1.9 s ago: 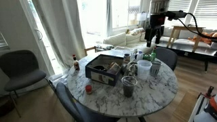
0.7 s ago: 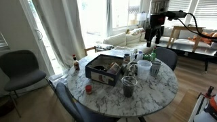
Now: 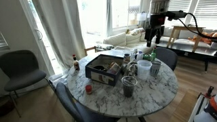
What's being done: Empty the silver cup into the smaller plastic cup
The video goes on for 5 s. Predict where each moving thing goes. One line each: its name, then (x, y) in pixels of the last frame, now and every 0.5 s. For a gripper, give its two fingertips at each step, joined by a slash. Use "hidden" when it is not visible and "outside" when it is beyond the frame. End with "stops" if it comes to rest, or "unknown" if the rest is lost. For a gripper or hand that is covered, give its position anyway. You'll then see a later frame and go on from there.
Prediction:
gripper: (157, 44)/(149, 47) (155, 46)/(146, 48) (158, 51)/(148, 53) (160, 58)/(149, 60) (159, 61)/(148, 61) (159, 62)/(149, 62) (158, 63)/(151, 62) (158, 62)/(149, 61) (158, 58)/(148, 56) (160, 59)/(149, 56) (161, 61)/(150, 59)

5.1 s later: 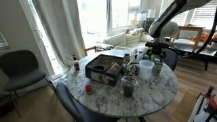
silver cup: (157, 68) (157, 68) (159, 67) (157, 54) (156, 41) (140, 39) (132, 49) (130, 62) (126, 69) (122, 71) (119, 71)
gripper: (161, 62)/(151, 60) (158, 64)/(152, 63) (155, 63)/(155, 63) (157, 52)/(156, 52) (152, 37)/(151, 37) (136, 33)/(135, 33) (130, 41)/(129, 41) (127, 56)/(127, 56) (123, 64)/(123, 64) (123, 64)/(122, 64) (119, 63)/(119, 63)

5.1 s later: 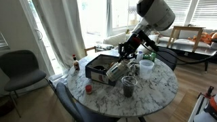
silver cup: (118, 70) (119, 72) (119, 72) (117, 71) (116, 70) (117, 70) (119, 70) (122, 71) stops
gripper: (119, 63)/(118, 63) (121, 67)/(120, 66) (122, 67)/(121, 67) (120, 66)/(120, 66) (120, 65)/(119, 65) (120, 64)/(120, 64) (122, 65)/(122, 65) (126, 67)/(126, 66) stops

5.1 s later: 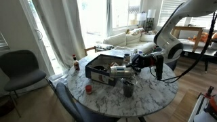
silver cup: (122, 72) (121, 72) (121, 72) (122, 71) (124, 71) (123, 70) (122, 67) (123, 61) (127, 54) (132, 57) (138, 63)
gripper: (126, 68)/(126, 67) (126, 69)/(126, 68) (126, 69)/(126, 68) (129, 67)/(129, 66) (131, 67)/(131, 66) (131, 68)/(131, 67) (129, 64)/(130, 63) (128, 55)/(128, 55) (131, 47)/(131, 46) (135, 51)/(135, 51) (140, 58)/(139, 58)

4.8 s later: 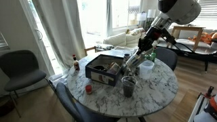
silver cup: (135, 61) (141, 66) (143, 70) (147, 75) (149, 79) (148, 79) (146, 78) (144, 77) (143, 77) stops
gripper: (138, 55)/(137, 55) (141, 61)/(141, 61) (141, 66)/(141, 66) (144, 72)/(144, 72) (146, 76)/(145, 76) (144, 76)/(144, 76) (142, 75)/(142, 75) (141, 74)/(140, 74) (139, 71)/(134, 73) (143, 64)/(134, 67) (152, 56)/(143, 58)

